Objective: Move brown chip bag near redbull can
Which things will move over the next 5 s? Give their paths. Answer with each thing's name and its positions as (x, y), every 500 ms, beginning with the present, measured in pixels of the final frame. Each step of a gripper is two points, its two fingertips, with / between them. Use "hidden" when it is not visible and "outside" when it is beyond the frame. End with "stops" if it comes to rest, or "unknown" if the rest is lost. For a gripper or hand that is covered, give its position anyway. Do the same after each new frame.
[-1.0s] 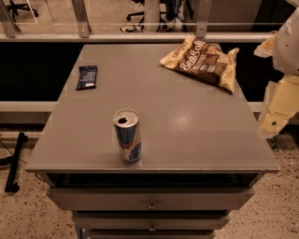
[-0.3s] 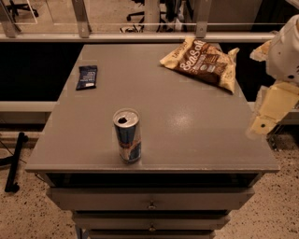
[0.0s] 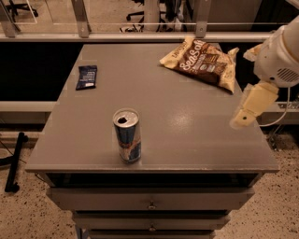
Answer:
brown chip bag: (203, 64) (203, 64) (203, 64) (203, 64) (202, 64) (201, 64) (199, 67) (197, 72) (197, 77) (195, 86) (192, 96)
robot gripper: (235, 126)/(244, 56) (220, 100)/(239, 42) (213, 82)/(234, 38) (211, 72)/(229, 41) (210, 68)/(224, 46) (210, 64)/(219, 50) (209, 60)/(214, 52) (207, 58)/(209, 51) (206, 58)/(207, 52) (202, 66)/(204, 60) (199, 77)/(200, 70)

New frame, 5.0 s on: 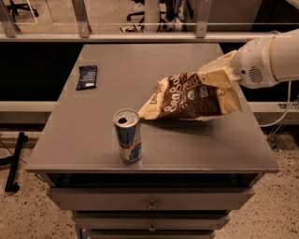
brown chip bag: (192, 96) (187, 102) (184, 106) (182, 110) (177, 113) (171, 116) (165, 119) (164, 119) (164, 120) (164, 122) (164, 124)
robot gripper: (199, 77)/(200, 70) (195, 85)/(197, 79) (193, 91)/(195, 85) (191, 96)/(193, 90) (186, 100)/(188, 95) (179, 105)/(182, 99) (172, 109)/(175, 103) (172, 110)/(174, 104) (172, 112)/(175, 105) (191, 116)/(209, 93) (210, 121)/(243, 81)

